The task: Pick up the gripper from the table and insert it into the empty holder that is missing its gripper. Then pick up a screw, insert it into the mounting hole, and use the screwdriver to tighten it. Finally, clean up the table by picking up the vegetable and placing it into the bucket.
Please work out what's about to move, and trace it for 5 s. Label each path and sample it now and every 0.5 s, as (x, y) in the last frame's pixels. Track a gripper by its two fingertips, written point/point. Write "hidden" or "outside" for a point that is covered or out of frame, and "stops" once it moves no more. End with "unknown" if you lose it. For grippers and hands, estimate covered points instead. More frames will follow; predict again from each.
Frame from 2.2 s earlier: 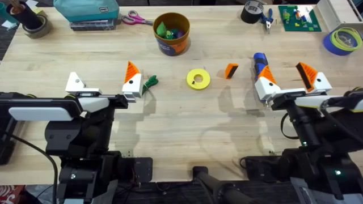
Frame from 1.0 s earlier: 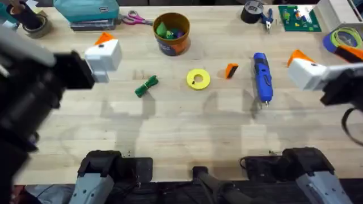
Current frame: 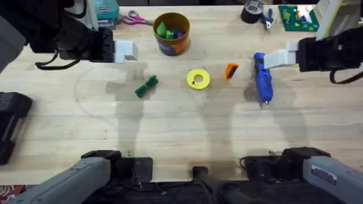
robot's left gripper: (95, 56)/(128, 56) (101, 55)/(131, 65) (130, 68)/(150, 82) (139, 80)/(155, 93) (138, 76)/(154, 89) (146, 83)/(146, 83) (147, 81)/(147, 81) (136, 57)/(136, 57) (132, 54)/(132, 54) (118, 46)/(145, 63) (117, 22)/(147, 38)

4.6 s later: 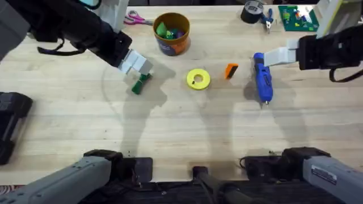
robot's left gripper: (118, 46)/(145, 63) (116, 18)/(147, 34) outside/(145, 4) outside (84, 13)/(125, 18) (97, 39)/(135, 47) (124, 57)/(155, 70) (152, 73)/(175, 95) (167, 86)/(185, 114) (170, 89)/(186, 118) (170, 89)/(186, 117)

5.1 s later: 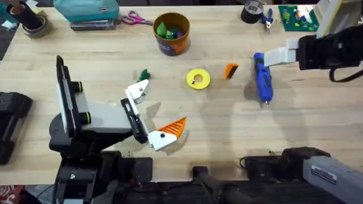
orange gripper finger with black pad: (231, 71) (231, 71) (231, 71) (231, 71) (231, 71) (231, 71) (231, 71) (231, 71) (231, 67) (231, 49) (214, 14)
robot's right gripper: (267, 63)/(298, 62) (267, 63)/(298, 61) (267, 62)/(298, 61) (257, 68)/(287, 68) (230, 58)/(260, 56) (222, 65)/(249, 63) (220, 69)/(245, 67) (222, 70)/(238, 69) (230, 68)/(230, 68) (236, 45)/(236, 45) (218, 14)/(218, 14)

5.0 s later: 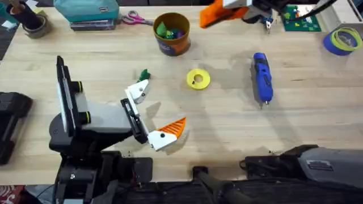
orange gripper finger with black pad: (214, 14) (185, 38) (188, 66) (181, 70) (174, 82) (171, 89) (168, 91) (164, 92) (161, 94) stops
robot's right gripper: (218, 14)/(218, 14) (193, 38)/(193, 38) (196, 66)/(196, 66) (188, 68)/(188, 68) (180, 79)/(180, 79) (179, 89)/(179, 89) (176, 87)/(176, 87) (172, 90)/(172, 90) (169, 92)/(169, 92) (167, 91)/(167, 91) (166, 92)/(166, 92)

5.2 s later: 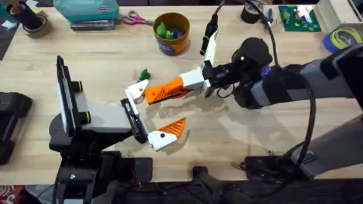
orange gripper finger with black pad: (158, 93) (156, 93) (153, 92) (148, 91) stops
robot's right gripper: (166, 92)/(166, 92) (162, 91)/(162, 91) (159, 89)/(159, 89) (153, 89)/(153, 89) (152, 87)/(152, 87) (152, 86)/(152, 86) (152, 84)/(153, 87) (151, 76)/(155, 90) (154, 74)/(158, 88) (157, 83)/(157, 85) (158, 85)/(158, 85)

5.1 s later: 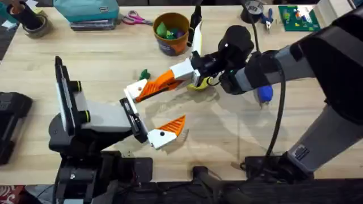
robot's right gripper: (158, 85)/(158, 85) (156, 84)/(156, 84) (155, 84)/(155, 84) (151, 78)/(156, 91) (176, 57)/(179, 77) (203, 58)/(221, 65) (210, 79)/(235, 68) (210, 86)/(234, 74) (208, 92)/(230, 80) (207, 94)/(229, 82) (202, 94)/(222, 82)

